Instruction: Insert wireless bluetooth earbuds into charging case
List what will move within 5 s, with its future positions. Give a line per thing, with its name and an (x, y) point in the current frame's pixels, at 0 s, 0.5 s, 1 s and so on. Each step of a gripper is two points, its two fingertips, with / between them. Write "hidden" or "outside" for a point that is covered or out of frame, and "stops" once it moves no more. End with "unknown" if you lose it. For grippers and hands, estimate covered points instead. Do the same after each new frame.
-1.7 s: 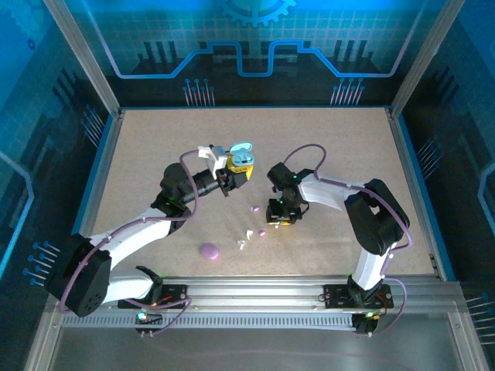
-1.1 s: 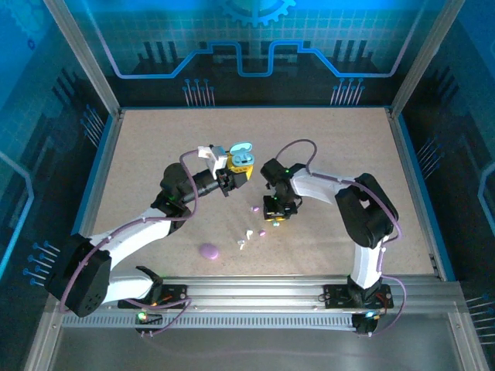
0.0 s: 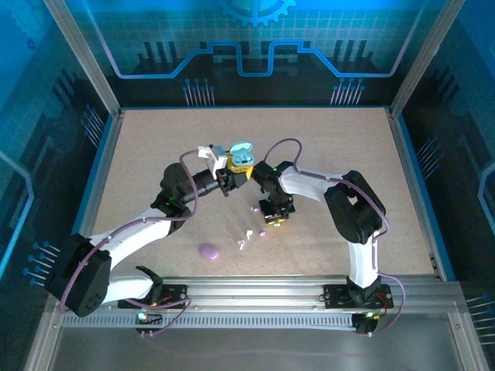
light blue charging case: (242, 155) (241, 155) (241, 154) (246, 155) (254, 157) (263, 160) stops
light blue earbud: (277, 225) (277, 225) (276, 224) (273, 210) (268, 187) (263, 164) hidden hidden hidden hidden hidden
robot's left gripper: (245, 154)/(251, 163) (245, 154)/(251, 163) (245, 154)/(251, 163) (245, 154)/(252, 162) (262, 159)/(268, 167) (268, 158)/(275, 167) stops
robot's right gripper: (272, 220)/(278, 219) (272, 220)/(278, 219) (273, 221)/(278, 220) (276, 185)/(280, 187) (266, 156)/(267, 158) (265, 155)/(267, 157) (262, 157)/(265, 158) (259, 157)/(264, 157) (258, 158)/(265, 158) (259, 157)/(266, 158) (261, 155)/(269, 156)

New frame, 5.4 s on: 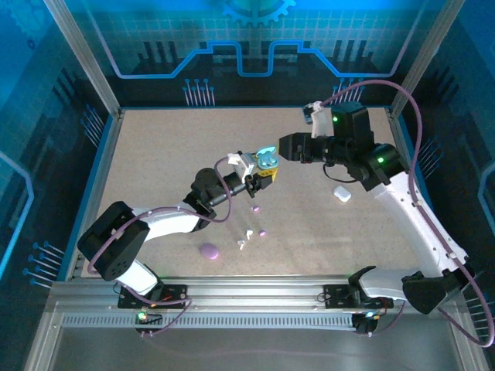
light blue charging case: (267, 158) (269, 162) (269, 162) (270, 162) (271, 159) (269, 161) (264, 168) stops
robot's left gripper: (269, 156)/(276, 165) (272, 160)/(278, 170) (270, 157)/(276, 166) (271, 155)/(277, 164) (267, 154)/(277, 168) (243, 153)/(257, 166) (223, 154)/(240, 162) (221, 155)/(238, 163) (187, 158)/(207, 156) (158, 165)/(179, 158) (155, 170)/(177, 162)
robot's right gripper: (279, 140)/(289, 141) (268, 137)/(280, 140) (272, 156)/(281, 160) (270, 159)/(273, 163) (275, 156)/(278, 160) (276, 164)/(279, 168) (264, 165)/(268, 169) (266, 168)/(277, 174) (259, 172)/(273, 170) (217, 247)/(225, 228) (209, 255)/(215, 235)

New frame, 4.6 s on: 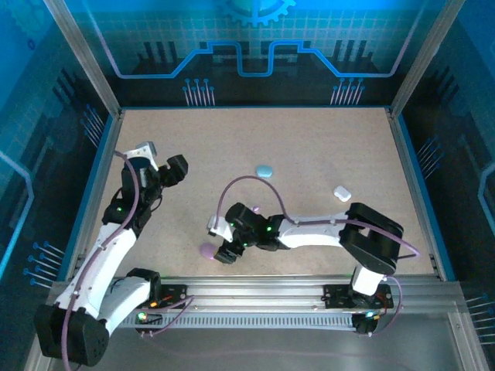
pink charging case: (209, 251) (208, 249) (209, 245) (225, 219) (260, 170) (265, 162) (265, 159) (266, 156) stops
robot's left gripper: (157, 166)/(178, 159) (155, 170)/(177, 163) (155, 171)/(177, 164) (173, 164)/(191, 160) (239, 148)/(250, 151) (259, 154)/(265, 156) (261, 153)/(264, 153) (261, 153)/(263, 152) (259, 149)/(262, 148) stops
robot's right gripper: (215, 250)/(223, 231) (208, 255)/(215, 236) (207, 250)/(211, 238) (220, 221)/(224, 211) (260, 176)/(265, 166) (263, 166)/(269, 155) (264, 162)/(271, 148) (268, 168)/(278, 152) (268, 160)/(277, 146) (267, 159)/(276, 145) (268, 157)/(273, 148)

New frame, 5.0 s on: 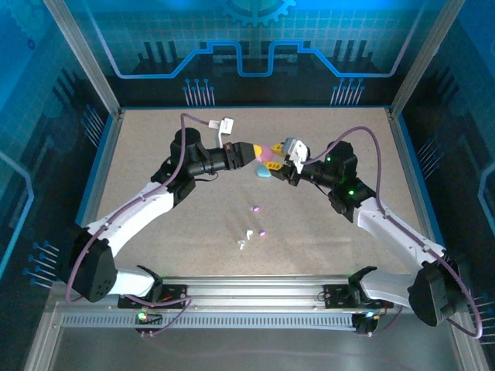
pink charging case: (264, 153) (257, 158) (256, 160) (255, 161) (255, 162) (256, 163) (257, 164) stops
robot's left gripper: (257, 148)/(261, 148) (255, 153)/(261, 166) (257, 157)/(260, 169) (256, 159)/(259, 170) (256, 160)/(259, 170) (256, 161)/(259, 171) (257, 163)/(260, 172) (258, 163)/(261, 173) (258, 161)/(262, 177) stops
robot's right gripper: (268, 157)/(273, 148) (263, 162)/(265, 153) (262, 166)/(263, 157) (262, 167)/(263, 158) (263, 167)/(264, 159) (265, 160)/(268, 149) (260, 160)/(263, 151) (261, 154)/(262, 151) stops

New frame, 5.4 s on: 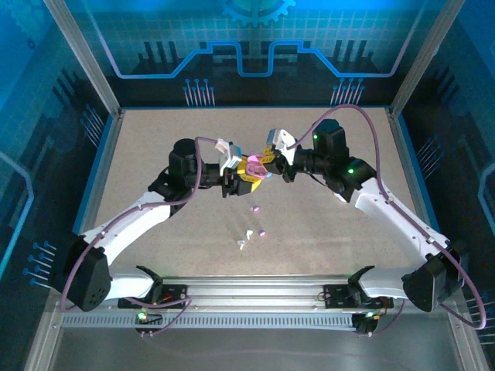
pink charging case: (256, 167) (255, 167) (255, 168) (255, 168) (255, 169) (255, 168) (255, 164) (251, 158) (242, 153) (232, 149) (230, 149)
robot's left gripper: (259, 165)/(261, 178) (259, 165)/(262, 179) (258, 166)/(261, 182) (259, 166)/(261, 179) (258, 166)/(261, 181) (259, 167)/(261, 178) (259, 162)/(262, 172) (254, 157)/(259, 166) (239, 148)/(246, 157) (232, 148)/(240, 157) (233, 149)/(240, 158)
robot's right gripper: (260, 156)/(261, 153) (260, 156)/(261, 154) (260, 156)/(261, 154) (260, 157)/(260, 154) (260, 157)/(260, 155) (259, 158)/(261, 153) (264, 149)/(270, 138) (285, 135)/(295, 130) (274, 192)/(281, 195) (250, 202)/(259, 204) (249, 204)/(258, 206)

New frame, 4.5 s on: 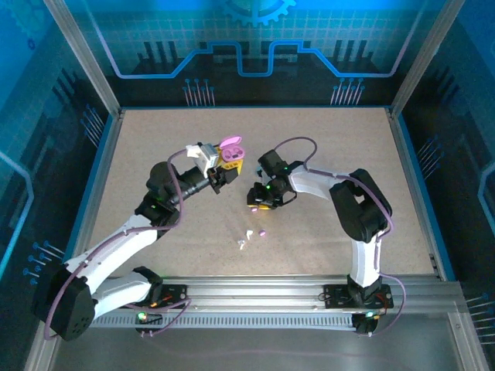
pink charging case: (231, 149) (230, 149) (229, 149) (228, 149) (228, 150) (228, 150) (228, 150) (228, 151) (226, 151) (223, 150) (220, 150)
pink earbud: (255, 209) hidden hidden (257, 207) (257, 206) (255, 207) (251, 207) (247, 208) (246, 209) stops
robot's left gripper: (232, 148)/(240, 157) (233, 149)/(240, 158) (230, 148)/(238, 157) (229, 148)/(237, 157) (228, 148)/(237, 157) (228, 148)/(237, 157) (228, 148)/(237, 157) (228, 148)/(237, 157) (226, 148)/(235, 157) (221, 147)/(230, 155) (219, 147)/(228, 156)
robot's right gripper: (251, 202)/(260, 205) (249, 205)/(257, 206) (254, 207)/(263, 207) (263, 203)/(272, 204) (254, 200)/(263, 202) (253, 201)/(261, 202) (248, 201)/(256, 203) (242, 200)/(250, 202) (240, 199)/(248, 199) (239, 203)/(247, 202) (239, 206)/(246, 205)

